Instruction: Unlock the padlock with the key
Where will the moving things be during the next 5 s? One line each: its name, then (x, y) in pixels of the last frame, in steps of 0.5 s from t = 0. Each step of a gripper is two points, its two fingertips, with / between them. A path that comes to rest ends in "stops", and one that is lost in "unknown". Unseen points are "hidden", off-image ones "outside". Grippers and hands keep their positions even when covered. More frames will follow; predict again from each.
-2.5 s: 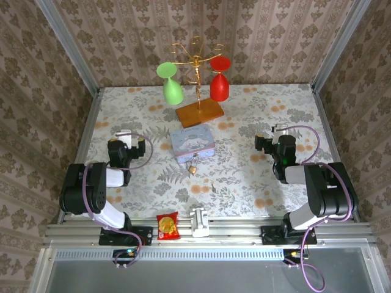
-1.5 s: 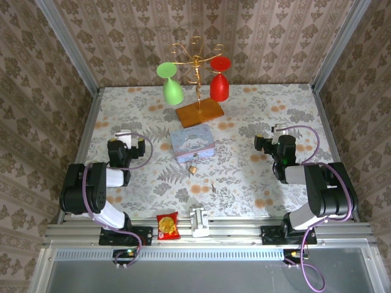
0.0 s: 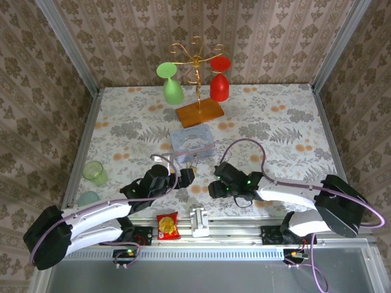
small key: hidden hidden hidden hidden hidden hidden (208, 178) (208, 178) (206, 176) (202, 167) (200, 160)
robot's left gripper: (173, 171)/(191, 170) (172, 172)/(190, 171) (172, 172)/(190, 171) (172, 173)/(190, 171) (183, 169)/(198, 171) (197, 167)/(207, 169) (200, 165)/(207, 166) (205, 167)/(209, 168) (206, 167)/(206, 167) (204, 153)/(204, 153) (202, 149)/(202, 149)
robot's right gripper: (212, 189)/(223, 187) (209, 191)/(218, 189) (213, 192)/(219, 190) (215, 190)/(217, 190) (213, 190)/(213, 190) (210, 181)/(210, 181) (209, 179)/(209, 179) (208, 180)/(209, 180) (206, 179)/(211, 177) (205, 164)/(211, 159) (203, 159)/(204, 157)

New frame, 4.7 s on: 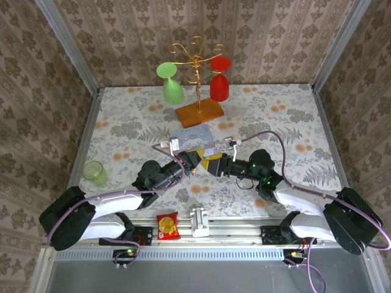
small key: (200, 162) (200, 158) (200, 157) (204, 161) (216, 167) (218, 169) (219, 172) stops
robot's left gripper: (203, 150)/(203, 150) (201, 148)/(202, 148) (201, 148)/(201, 148) (185, 149)/(196, 150) (186, 164)/(199, 166) (187, 162)/(202, 164) (195, 161)/(204, 162) (198, 165)/(205, 165) (198, 165)/(204, 164) (201, 162)/(205, 162) (204, 162)/(205, 162)
robot's right gripper: (202, 162)/(206, 158) (203, 158)/(204, 157) (203, 157)/(203, 157) (206, 160)/(206, 160) (220, 169)/(220, 169) (222, 173)/(223, 173) (223, 174)/(224, 174) stops

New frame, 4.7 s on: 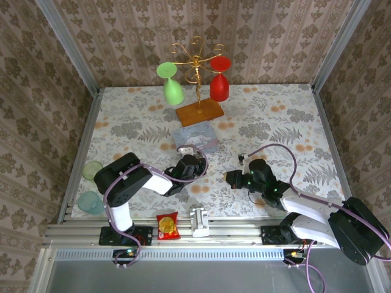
small key: (222, 175) (216, 173) (210, 172) (205, 171) (205, 171) (205, 171) (206, 168) (205, 164) (206, 162) (207, 161) (209, 161)
brass padlock: hidden hidden hidden (200, 168) (200, 167) (201, 167) (202, 165) (202, 161) (202, 160) stops
robot's left gripper: (204, 162)/(206, 161) (203, 165)/(203, 164) (199, 167)/(199, 167) (199, 166)/(199, 166) (199, 166)/(199, 165) (200, 166)/(200, 165) (200, 164)/(200, 163) (200, 160)/(200, 159) (201, 157)/(201, 157) stops
robot's right gripper: (225, 174)/(225, 174) (221, 174)/(221, 174) (211, 174)/(211, 174) (208, 173)/(208, 174) (208, 173)/(208, 173) (208, 172)/(208, 172) (208, 170)/(208, 170) (208, 166)/(208, 166) (207, 165)/(207, 165) (209, 164)/(209, 164) (212, 162)/(212, 162)

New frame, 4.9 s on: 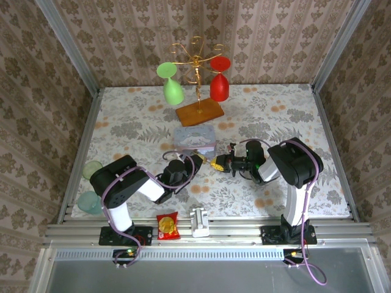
small key: (209, 161) (209, 162) (208, 161) (213, 164) (215, 167) (216, 170) (216, 174) (215, 174) (215, 174) hidden hidden
brass padlock: (205, 159) (206, 161) (206, 159) (209, 162) (212, 164) (212, 167) (212, 170) (212, 169) stops
light blue tin box: (195, 142) (197, 143) (198, 143) (199, 144) (201, 144) (202, 145) (203, 146) (205, 144) stops
robot's left gripper: (203, 158)/(203, 157) (205, 159)/(206, 159) (205, 158)/(205, 158) (208, 160)/(208, 160) (210, 162)/(210, 162) (209, 164)/(210, 163) (209, 168)/(211, 166) (210, 167)/(212, 165) (211, 165)/(212, 165) stops
robot's right gripper: (211, 162)/(211, 162) (211, 163)/(212, 163) (210, 162)/(210, 162) (213, 163)/(214, 167) (217, 165)/(218, 167) (217, 167)/(217, 167) (217, 173)/(217, 173) (215, 173)/(215, 173) (216, 170)/(219, 174) stops

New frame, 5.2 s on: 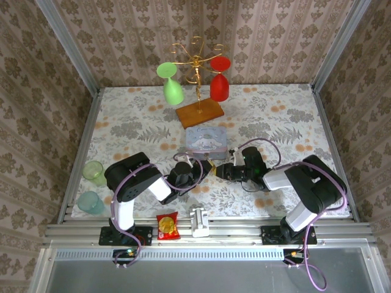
robot's right gripper: (214, 172)/(217, 173) (212, 172)/(214, 172) (213, 170)/(218, 171) (216, 173)/(223, 171) (213, 175)/(219, 171) (214, 175)/(218, 173) (214, 175)/(215, 174) (216, 176)/(217, 176) (216, 175)/(218, 175) (215, 177)/(218, 177) (221, 175)/(228, 175)

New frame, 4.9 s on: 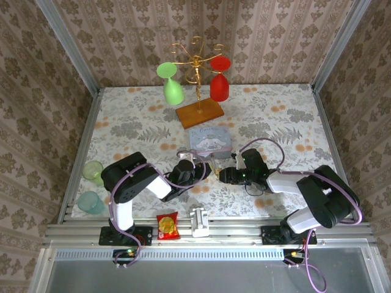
robot's left gripper: (209, 166)/(210, 166) (209, 166)/(210, 166) (206, 167)/(206, 167) (205, 165)/(206, 165) (202, 159)/(203, 158) (210, 128)/(212, 129) (221, 139)/(222, 140) (220, 141)/(220, 141) (218, 143)/(218, 143) stops
robot's right gripper: (219, 176)/(225, 176) (219, 163)/(227, 162) (214, 165)/(221, 164) (213, 167)/(221, 165) (216, 167)/(220, 166) (219, 167)/(221, 167) (217, 164)/(218, 165) (217, 161)/(218, 162) (220, 158)/(221, 159) (223, 155)/(224, 156) (224, 153)/(225, 155)

